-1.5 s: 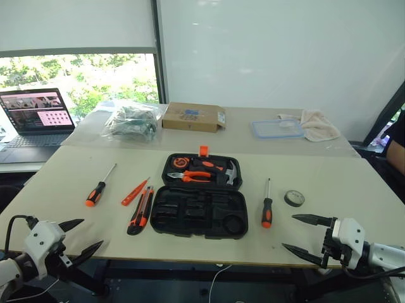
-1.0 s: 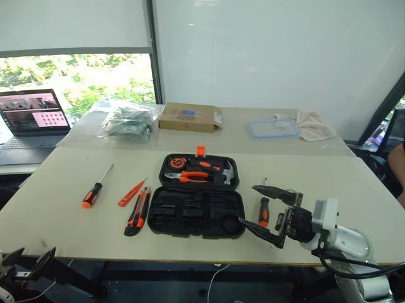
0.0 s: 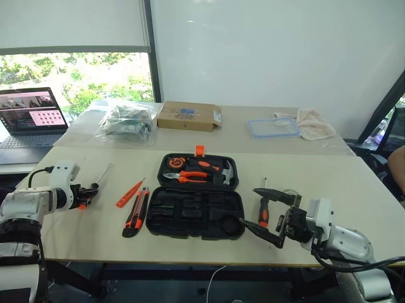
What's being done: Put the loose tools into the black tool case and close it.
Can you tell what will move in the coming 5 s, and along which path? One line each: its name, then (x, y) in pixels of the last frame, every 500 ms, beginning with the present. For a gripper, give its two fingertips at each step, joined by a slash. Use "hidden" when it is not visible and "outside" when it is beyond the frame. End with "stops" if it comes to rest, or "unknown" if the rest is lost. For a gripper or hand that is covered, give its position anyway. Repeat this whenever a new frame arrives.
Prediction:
black and orange flathead screwdriver: (94, 187) (139, 190) (185, 193) (194, 192) (194, 191) (194, 191) (196, 194) (195, 194) stops
black and orange Phillips screwdriver: (268, 206) (268, 206) (268, 206) (268, 206) (268, 206) (268, 206) (268, 206) (268, 206) (268, 206) (268, 205) (243, 193)
left gripper: (93, 188)/(98, 191) (133, 189)/(136, 194) (174, 190)/(173, 196) (185, 189)/(178, 197) (191, 187)/(174, 200) (193, 186)/(171, 201) (195, 188)/(173, 202) (180, 182)/(166, 199) (153, 189)/(152, 211) (137, 196)/(143, 221) (130, 201)/(139, 226)
right gripper: (252, 190)/(239, 219) (265, 195)/(250, 223) (278, 201)/(261, 228) (281, 202)/(263, 228) (280, 202)/(262, 229) (280, 204)/(262, 230) (288, 206)/(268, 232) (311, 212)/(288, 232) (295, 203)/(273, 214) (276, 194)/(261, 207) (246, 191)/(241, 197)

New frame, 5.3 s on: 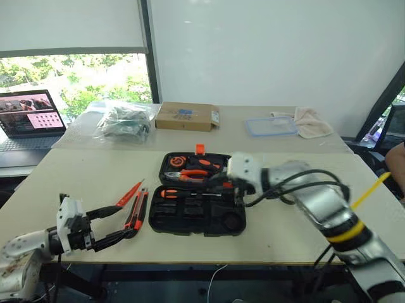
black and orange Phillips screwdriver: (204, 182) (208, 199) (210, 201) stops
left gripper: (123, 207)/(134, 230) (121, 212)/(132, 235) (118, 213)/(129, 236) (115, 214)/(125, 237) (121, 208)/(132, 232) (125, 205)/(135, 230) (108, 210)/(120, 232) (83, 210)/(100, 226) (92, 192)/(109, 203) (113, 191)/(123, 199) (134, 190)/(137, 195)
right gripper: (208, 181)/(205, 186) (209, 195)/(208, 201) (212, 196)/(210, 203) (215, 196)/(212, 205) (214, 194)/(212, 203) (210, 199)/(208, 204) (207, 191)/(205, 197) (240, 186)/(232, 203) (273, 182)/(259, 209) stops

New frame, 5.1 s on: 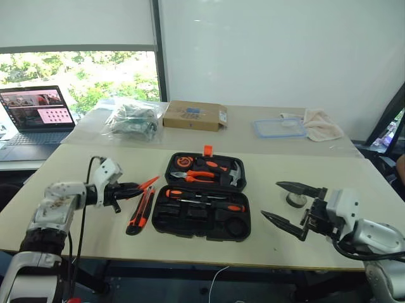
orange voltage tester pen: (141, 187) (174, 199) (185, 204) (184, 206) stops
left gripper: (140, 185)/(144, 191) (169, 196)/(171, 203) (180, 199)/(180, 208) (182, 193)/(180, 208) (184, 187)/(178, 203) (179, 197)/(177, 203) (180, 200)/(178, 204) (182, 204)/(180, 208) (153, 198)/(159, 208) (143, 200)/(152, 210) (140, 205)/(150, 212)
right gripper: (275, 183)/(261, 211) (275, 189)/(261, 218) (275, 191)/(260, 220) (274, 191)/(260, 220) (275, 191)/(260, 220) (272, 191)/(258, 219) (270, 192)/(256, 220) (270, 192)/(255, 220) (270, 194)/(255, 221) (268, 195)/(255, 224) (265, 197)/(254, 227)

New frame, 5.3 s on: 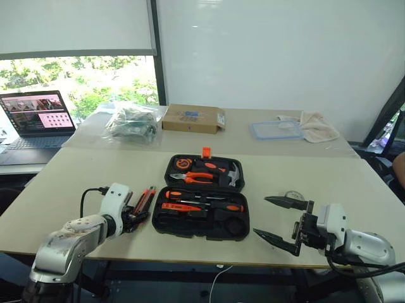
orange and black utility knife: (140, 210) (155, 205) (183, 209) (189, 222) (190, 225) (191, 225) (195, 225) stops
left gripper: (138, 208)/(149, 213) (152, 202)/(159, 212) (178, 203)/(177, 220) (185, 210)/(184, 232) (193, 204)/(190, 233) (184, 204)/(181, 214) (190, 217)/(187, 220) (193, 218)/(190, 221) (202, 220)/(200, 224) (207, 221)/(205, 226) (208, 223)/(206, 228)
right gripper: (264, 198)/(253, 229) (267, 198)/(255, 229) (270, 201)/(258, 231) (271, 200)/(259, 230) (271, 198)/(258, 227) (270, 198)/(258, 226) (271, 199)/(258, 228) (272, 201)/(259, 229) (275, 204)/(261, 231) stops

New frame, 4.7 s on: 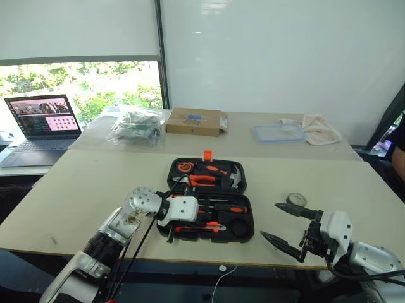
roll of black tape: (294, 198) (294, 198) (294, 198) (294, 198) (294, 198) (294, 198) (288, 197) (273, 194) (254, 207) (244, 225) (240, 228)
left gripper: (207, 222)/(205, 227) (209, 224)/(207, 228) (212, 226)/(210, 230) (209, 226)/(208, 230) (178, 194)/(180, 210) (159, 194)/(162, 217) (155, 193)/(160, 220) (160, 193)/(164, 220) (161, 196)/(166, 223) (160, 199)/(165, 226) (147, 195)/(151, 203)
right gripper: (274, 205)/(260, 232) (274, 204)/(260, 231) (275, 204)/(259, 230) (274, 205)/(259, 230) (308, 218)/(290, 243) (310, 199)/(293, 219) (300, 193)/(286, 208) (275, 195)/(270, 202) (254, 206)/(252, 216) (245, 219)/(244, 235) (262, 207)/(261, 213)

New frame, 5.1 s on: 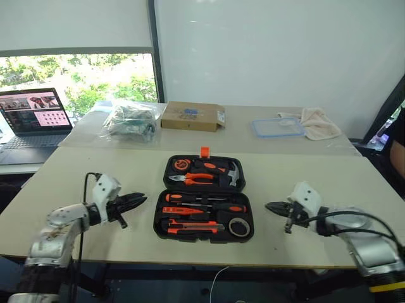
black tool case: (205, 200) (205, 200) (208, 208) (207, 214) (206, 214) (205, 213) (206, 208) (209, 196) (208, 225) (213, 225) (213, 225)
black and orange flathead screwdriver: (196, 198) (196, 198) (197, 206) (196, 212) (195, 213) (194, 212) (195, 208) (197, 200) hidden hidden hidden
black and orange Phillips screwdriver: (215, 207) (215, 207) (218, 215) (218, 221) (217, 221) (215, 221) (215, 216) (216, 208) hidden hidden hidden
orange voltage tester pen: (185, 211) (185, 211) (187, 221) (186, 227) (185, 227) (184, 227) (185, 222) (187, 213) hidden hidden hidden
orange and black utility knife: (192, 228) (192, 228) (196, 239) (195, 245) (194, 246) (193, 246) (193, 240) (196, 230) hidden hidden hidden
roll of black tape: (239, 227) (239, 227) (246, 237) (246, 245) (245, 245) (243, 244) (242, 239) (244, 229) hidden hidden hidden
left gripper: (144, 194)/(147, 198) (159, 195)/(159, 199) (166, 198)/(166, 201) (159, 201)/(162, 205) (150, 190)/(158, 196) (166, 188)/(171, 193) (164, 185)/(167, 189) (161, 179)/(163, 183) (154, 205)/(155, 218) (143, 183)/(147, 190) (165, 182)/(166, 184)
right gripper: (267, 203)/(265, 206) (246, 193)/(244, 196) (248, 199)/(247, 202) (252, 204)/(251, 208) (256, 190)/(249, 198) (244, 186)/(241, 191) (246, 184)/(243, 189) (256, 181)/(252, 185) (271, 199)/(268, 215) (275, 227)/(272, 239) (262, 265)/(261, 270)

